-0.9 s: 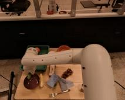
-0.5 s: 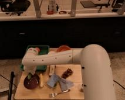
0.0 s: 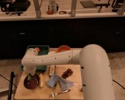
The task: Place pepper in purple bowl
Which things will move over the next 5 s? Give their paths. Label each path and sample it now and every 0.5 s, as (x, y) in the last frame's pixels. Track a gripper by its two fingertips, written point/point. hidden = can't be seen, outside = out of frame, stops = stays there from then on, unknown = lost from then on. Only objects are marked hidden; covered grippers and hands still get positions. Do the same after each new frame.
green pepper: (30, 76) (30, 79) (31, 80) (31, 81) stops
robot's right gripper: (29, 76)/(28, 76) (29, 79)/(28, 79) (32, 80)/(25, 80) (37, 79)/(21, 80) (37, 78)/(21, 79) (38, 78)/(21, 78) (38, 78)/(21, 78) (38, 77)/(21, 78) (38, 77)/(21, 77) stops

